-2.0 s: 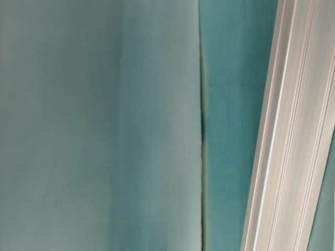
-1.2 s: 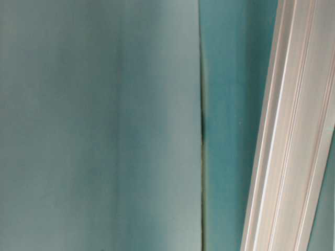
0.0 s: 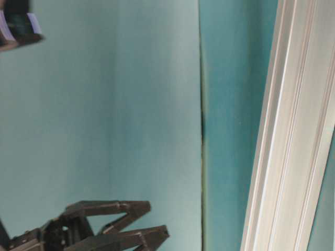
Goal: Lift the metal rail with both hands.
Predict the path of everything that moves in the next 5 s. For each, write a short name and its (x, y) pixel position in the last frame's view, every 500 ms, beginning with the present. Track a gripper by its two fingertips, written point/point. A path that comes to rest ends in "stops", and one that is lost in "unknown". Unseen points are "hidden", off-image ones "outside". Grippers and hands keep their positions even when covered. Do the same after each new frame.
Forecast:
silver aluminium rail: (296, 127) (296, 127) (296, 127) (296, 127) (296, 127) (296, 127) (296, 127) (287, 128) (230, 127) (122, 122) (21, 120)
left gripper: (149, 206)/(167, 232) (185, 220)/(207, 247) (214, 229)/(240, 250) (237, 228)/(264, 250) (260, 226)/(288, 250) (271, 228)/(296, 250) (273, 232)/(293, 248) (263, 236)/(281, 249) (212, 242)/(227, 250) (157, 241)/(172, 250) outside

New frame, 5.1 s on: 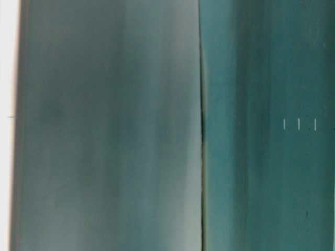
silver aluminium rail: (0, 119) hidden hidden hidden hidden (161, 121) (218, 120) (254, 124) (276, 127) (286, 127) (293, 127)
left gripper: outside outside outside outside outside outside (222, 250)/(236, 250) (241, 250)/(255, 250) (257, 250)/(272, 250) (269, 250)/(284, 250) (280, 250)/(295, 250)
right gripper: outside outside outside outside outside outside outside outside (276, 0)/(291, 0) (281, 0)/(297, 0) (283, 0)/(299, 0)

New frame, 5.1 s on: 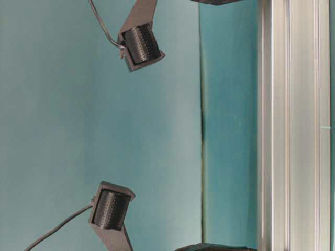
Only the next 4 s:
left gripper: (282, 250)/(297, 250) (283, 250)/(305, 250) outside outside outside outside outside outside outside
right gripper: (284, 0)/(299, 0) (284, 0)/(305, 0) (278, 0)/(304, 0) (197, 4)/(219, 0) outside outside outside outside outside

